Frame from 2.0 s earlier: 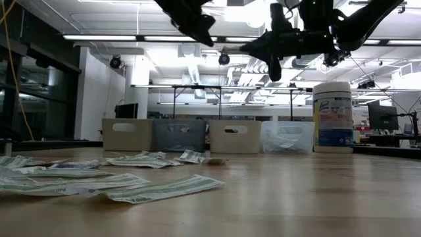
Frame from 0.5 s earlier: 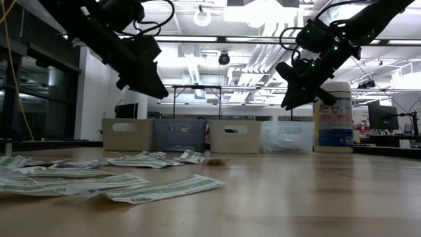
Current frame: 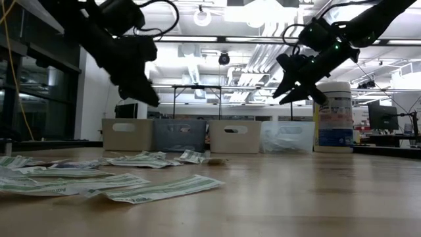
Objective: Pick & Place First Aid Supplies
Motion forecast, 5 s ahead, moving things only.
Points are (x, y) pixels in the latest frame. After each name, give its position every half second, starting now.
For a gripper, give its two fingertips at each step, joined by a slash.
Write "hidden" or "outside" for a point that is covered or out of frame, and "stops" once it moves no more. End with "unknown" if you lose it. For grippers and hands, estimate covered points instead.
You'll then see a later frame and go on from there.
green and white wrapped bandage: (125, 157) (125, 157) (125, 157) (125, 157) (134, 156) (146, 147) (190, 87) (216, 48) (223, 40) stops
robot's left gripper: (158, 105)/(158, 101) (129, 125)/(115, 127) (124, 154)/(109, 160) (136, 152)/(122, 159) (130, 162)/(126, 164) (142, 146)/(142, 146) (190, 83)/(190, 83) (213, 41)/(213, 41) (217, 38)/(217, 38) stops
robot's right gripper: (273, 98)/(279, 103) (269, 92)/(274, 97) (268, 91)/(273, 97) (268, 90)/(273, 97) (268, 90)/(272, 96) (263, 79)/(266, 87) (254, 52)/(254, 62) (255, 45)/(254, 57) (251, 30)/(249, 42) (243, 36)/(242, 48) (236, 41)/(235, 45)

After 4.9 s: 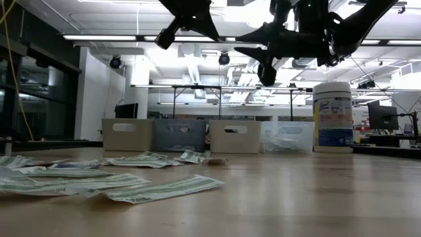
green and white wrapped bandage: (223, 40) (224, 41) (239, 58) (253, 75) (267, 93) (276, 108) (285, 124) (285, 130) (284, 136) (283, 140) (283, 140)
robot's left gripper: (217, 38)/(217, 38) (218, 38)/(218, 39) (197, 50)/(192, 57) (164, 72)/(161, 78) (152, 67)/(153, 69) (151, 47)/(152, 43) (147, 51)/(147, 47) (146, 61)/(144, 56) (131, 89)/(126, 85) (125, 111)/(120, 108) (134, 133)/(137, 125)
robot's right gripper: (236, 39)/(235, 47) (235, 42)/(235, 42) (237, 50)/(237, 50) (256, 75)/(256, 75) (271, 86)/(271, 86) (282, 108)/(282, 108) (284, 117)/(284, 117) (280, 107)/(283, 110) (273, 69)/(277, 74) (272, 79)/(277, 83) (289, 82)/(294, 84)

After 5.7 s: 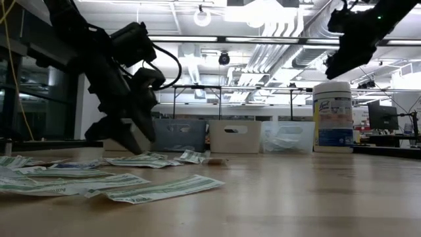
green and white wrapped bandage: (149, 157) (149, 157) (149, 157) (154, 149) (160, 142) (204, 67) (224, 21) (225, 15) (226, 14) (226, 14) (247, 49)
robot's left gripper: (141, 154)/(154, 141) (143, 168)/(158, 155) (147, 168)/(157, 160) (146, 168)/(146, 168) (166, 132)/(166, 132) (208, 55)/(208, 55) (219, 5)/(219, 5) (220, 4)/(220, 4) (220, 3)/(220, 3) (218, 5)/(220, 3) (196, 10)/(205, 4)
robot's right gripper: (326, 76)/(328, 79) (329, 73)/(329, 77) (330, 72)/(329, 76) (330, 72)/(329, 77) (323, 62)/(321, 69) (296, 35)/(294, 48) (258, 11)/(255, 27) (233, 13)/(231, 28) (224, 19)/(224, 24) (225, 24)/(225, 24) (233, 53)/(233, 53)

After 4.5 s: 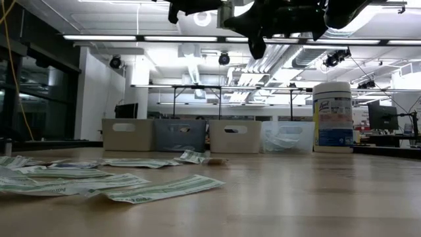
green and white wrapped bandage: (226, 14) (247, 49) (269, 84) (286, 109) (289, 121) (285, 134) stops
robot's left gripper: (218, 5)/(220, 3) (196, 10)/(205, 4) (165, 17)/(173, 15) (156, 28)/(162, 29) (155, 40)/(158, 41) (163, 57)/(165, 56) (163, 95)/(167, 91) (170, 128)/(176, 122) (173, 150)/(181, 139) (178, 160)/(188, 145) (181, 158)/(192, 142)
robot's right gripper: (225, 24)/(225, 24) (233, 53)/(233, 53) (268, 100)/(268, 100) (291, 114)/(291, 114) (291, 114)/(293, 115) (295, 116)/(302, 119) (288, 105)/(295, 110) (299, 79)/(305, 85) (311, 68)/(316, 74) (314, 70)/(318, 75) (315, 71)/(319, 76)

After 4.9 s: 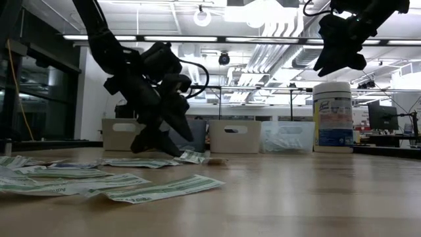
green and white wrapped bandage: (191, 157) (193, 157) (194, 156) (194, 155) (213, 98) (226, 56) (228, 37) (228, 30) (227, 30) (233, 37) (263, 72)
robot's left gripper: (181, 158)/(192, 142) (188, 168)/(200, 152) (188, 168)/(194, 161) (192, 161)/(192, 160) (208, 106)/(208, 106) (215, 36)/(215, 36) (218, 21)/(218, 21) (218, 21)/(218, 21) (218, 21)/(218, 21) (218, 23)/(219, 18) (203, 29)/(206, 21)
robot's right gripper: (315, 71)/(319, 76) (315, 71)/(319, 76) (316, 71)/(320, 76) (316, 70)/(319, 76) (307, 59)/(309, 65) (275, 35)/(275, 43) (242, 27)/(242, 36) (230, 30)/(230, 39) (229, 36)/(229, 37) (230, 38)/(230, 38) (266, 74)/(266, 74)

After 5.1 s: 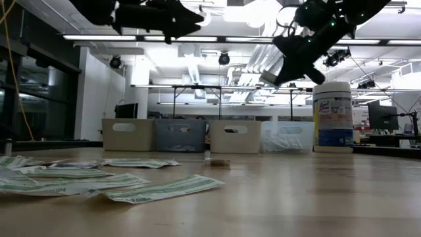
green and white wrapped bandage: (269, 79) (283, 107) (283, 113) (280, 133) stops
robot's left gripper: (199, 26)/(202, 19) (183, 30)/(185, 25) (182, 35)/(182, 31) (180, 42)/(180, 38) (177, 53)/(175, 48) (191, 73)/(185, 69) (201, 94)/(195, 92) (231, 100)/(227, 100) (235, 130)/(232, 132) (223, 150)/(218, 156) (215, 174)/(211, 185)
robot's right gripper: (273, 83)/(273, 83) (288, 110)/(288, 110) (287, 116)/(287, 116) (285, 115)/(290, 119) (282, 95)/(286, 99) (283, 57)/(285, 63) (304, 42)/(304, 49) (315, 32)/(314, 40) stops

